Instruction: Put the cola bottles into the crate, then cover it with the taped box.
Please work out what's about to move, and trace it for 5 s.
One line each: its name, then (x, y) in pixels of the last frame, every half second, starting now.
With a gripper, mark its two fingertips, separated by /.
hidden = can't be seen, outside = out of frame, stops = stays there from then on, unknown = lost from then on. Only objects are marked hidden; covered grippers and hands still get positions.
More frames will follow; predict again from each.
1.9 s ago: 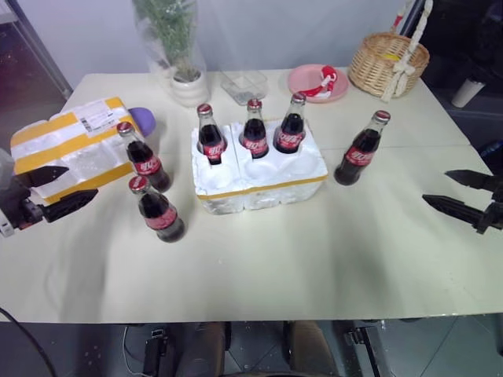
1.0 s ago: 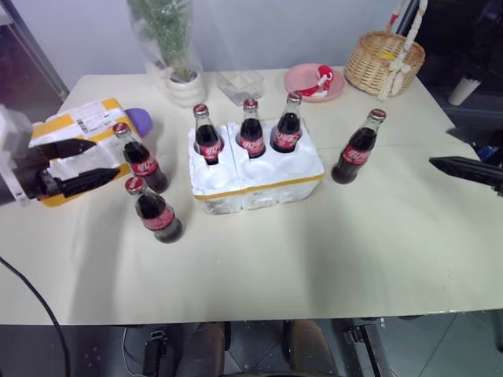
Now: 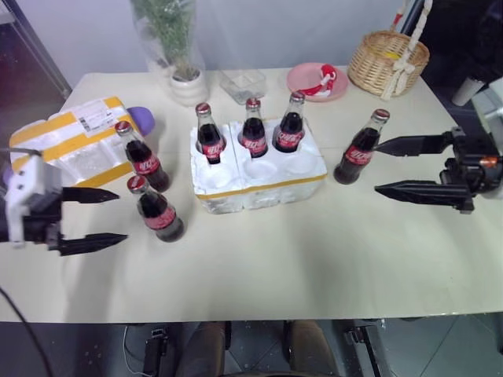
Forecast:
glass cola bottle: (158, 210) (158, 210) (158, 210) (160, 210) (161, 137) (263, 128) (258, 145) (263, 159) stops
left gripper: (120, 197)/(129, 236) (141, 199)/(156, 232) (160, 199)/(177, 224) (167, 202)/(185, 221) (182, 139)/(200, 163) (272, 126)/(285, 144) (268, 144)/(281, 163) (263, 114)/(279, 145) (171, 119)/(189, 152) (86, 164)/(121, 178) (116, 149)/(147, 160)
right gripper: (372, 148)/(373, 188) (374, 154)/(375, 193) (373, 159)/(375, 199) (369, 162)/(372, 203) (364, 173)/(363, 214) (353, 172)/(349, 212) (351, 163)/(341, 198) (341, 158)/(330, 192) (357, 158)/(346, 192) (352, 150)/(344, 185) (356, 149)/(351, 185)

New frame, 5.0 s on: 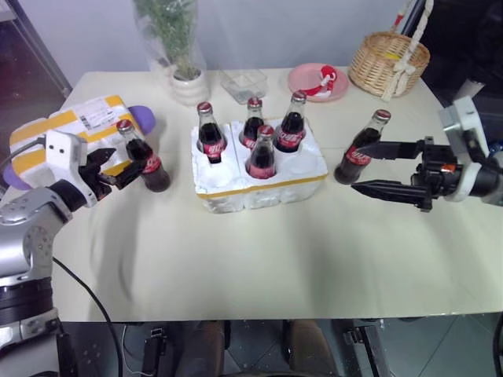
glass cola bottle: (145, 159) (148, 158) (147, 149) (202, 135) (206, 135) (209, 154) (214, 167) stops
glass cola bottle: (361, 150) (361, 150) (361, 150) (361, 150) (361, 150) (361, 150) (361, 150) (360, 149) (359, 149) (348, 115) (316, 136)
left gripper: (116, 149)/(147, 160) (140, 146)/(166, 155) (156, 136)/(177, 147) (221, 124)/(233, 140) (227, 124)/(236, 143) (220, 132)/(233, 155) (206, 129)/(216, 158) (193, 152)/(204, 185) (209, 158)/(218, 195) (216, 161)/(224, 199) (215, 162)/(223, 201)
right gripper: (356, 149)/(351, 185) (358, 150)/(351, 185) (360, 149)/(351, 185) (362, 151)/(351, 185) (369, 155)/(354, 187) (380, 155)/(358, 179) (394, 152)/(364, 165) (380, 147)/(352, 156) (362, 142)/(338, 152) (336, 111)/(315, 123) (305, 131)/(288, 146)

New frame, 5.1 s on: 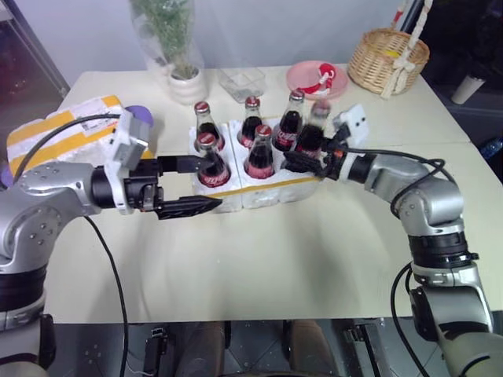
glass cola bottle: (308, 144) (304, 151) (302, 156) stops
white foam box with yellow tape: (81, 149) (81, 149) (81, 149) (83, 148) (90, 142) (89, 143) (85, 149) (91, 160) (98, 173) (98, 166) (90, 140)
left gripper: (215, 163)/(223, 201) (80, 191)/(98, 220) (3, 206)/(10, 228) (19, 174)/(37, 194) (33, 172)/(42, 185) (32, 174)/(39, 183) (25, 179)/(32, 188) (28, 192)/(34, 201) (34, 204)/(41, 214) (29, 191)/(39, 206) (19, 168)/(28, 181)
right gripper: (299, 138)/(283, 154) (360, 139)/(343, 159) (395, 132)/(378, 158) (407, 130)/(387, 156) (426, 129)/(402, 153) (429, 129)/(403, 151) (421, 135)/(396, 156) (414, 138)/(390, 158) (413, 141)/(390, 161) (416, 148)/(395, 171) (404, 160)/(387, 188)

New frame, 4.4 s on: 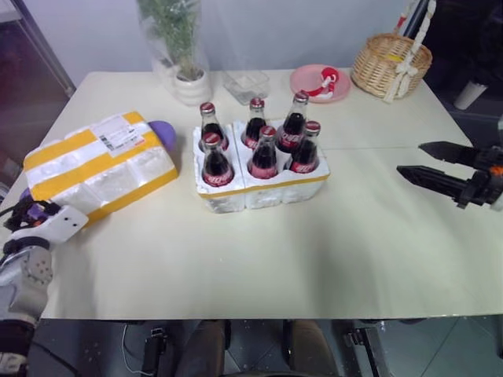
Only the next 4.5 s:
white foam box with yellow tape: (99, 171) (92, 145) (85, 120) (118, 94) (194, 90) (257, 85) (258, 82) (256, 81) (261, 92) (264, 97)
left gripper: (31, 196)/(41, 210) (21, 172)/(30, 186) (10, 149)/(19, 161) (37, 118)/(44, 130) (107, 96)/(112, 110) (160, 78)/(164, 95) (149, 72)/(157, 105) (160, 68)/(170, 99) (165, 70)/(172, 89) (163, 68)/(169, 82)
right gripper: (418, 146)/(396, 168) (406, 158)/(389, 184) (395, 169)/(381, 201) (384, 172)/(372, 204) (379, 170)/(364, 200) (370, 169)/(354, 197) (365, 168)/(349, 195) (371, 170)/(353, 195) stops

